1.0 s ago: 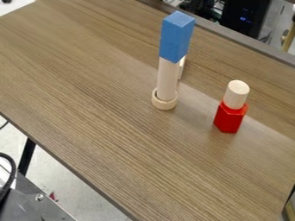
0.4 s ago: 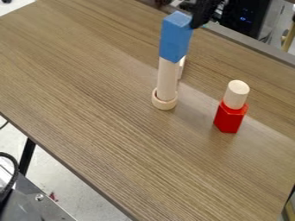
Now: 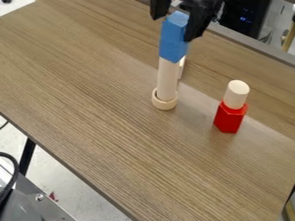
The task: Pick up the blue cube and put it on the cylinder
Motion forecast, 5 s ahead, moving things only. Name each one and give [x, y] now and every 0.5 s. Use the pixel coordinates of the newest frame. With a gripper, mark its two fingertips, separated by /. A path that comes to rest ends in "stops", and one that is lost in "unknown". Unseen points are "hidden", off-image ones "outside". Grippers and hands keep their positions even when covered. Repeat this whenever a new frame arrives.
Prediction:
blue cube: [177, 27] [177, 27] [177, 27] [179, 28] [180, 28] [179, 27] [206, 27] [224, 49] [242, 72] [243, 75] [242, 75]
black robot gripper: [154, 19]/[187, 41] [152, 24]/[183, 45] [151, 33]/[183, 52] [163, 36]/[188, 49] [166, 36]/[190, 48] [164, 35]/[189, 49] [191, 37]/[216, 51] [209, 57]/[233, 74] [227, 78]/[249, 96] stops

